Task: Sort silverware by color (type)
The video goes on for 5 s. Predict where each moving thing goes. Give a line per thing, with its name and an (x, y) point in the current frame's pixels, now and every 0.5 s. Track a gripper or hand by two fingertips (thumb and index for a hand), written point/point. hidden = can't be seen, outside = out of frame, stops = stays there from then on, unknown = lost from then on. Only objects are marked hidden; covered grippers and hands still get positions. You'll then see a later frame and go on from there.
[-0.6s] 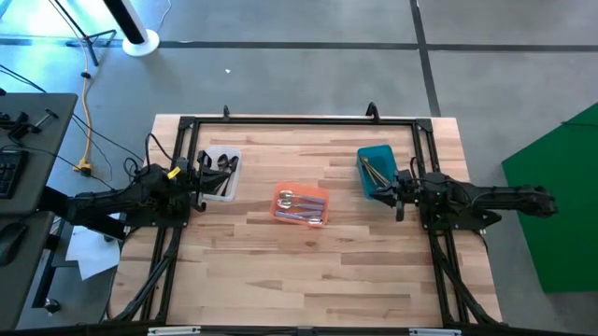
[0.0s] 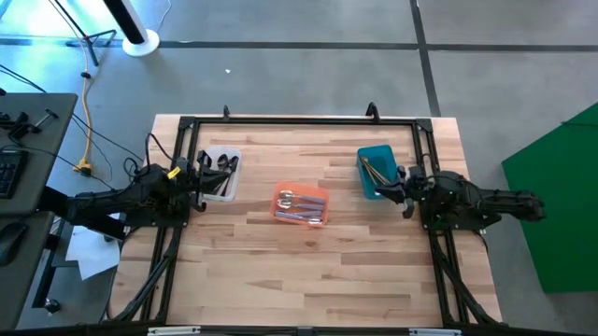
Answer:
robot's left gripper: (230, 175)/(230, 175) (230, 175)/(230, 175) (231, 176)/(231, 176) (232, 181)/(232, 181) (237, 188)/(237, 188) stops

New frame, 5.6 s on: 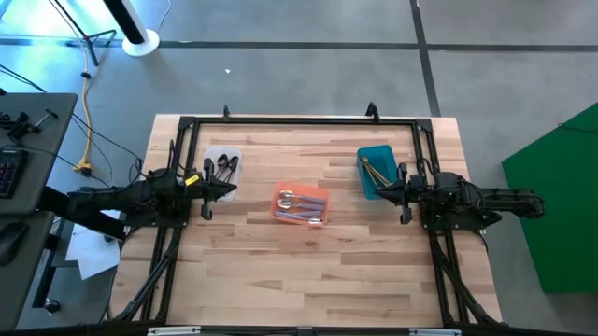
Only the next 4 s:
human hand: outside outside (0, 263)/(14, 258) (1, 237)/(17, 234) (2, 226)/(19, 225) stops

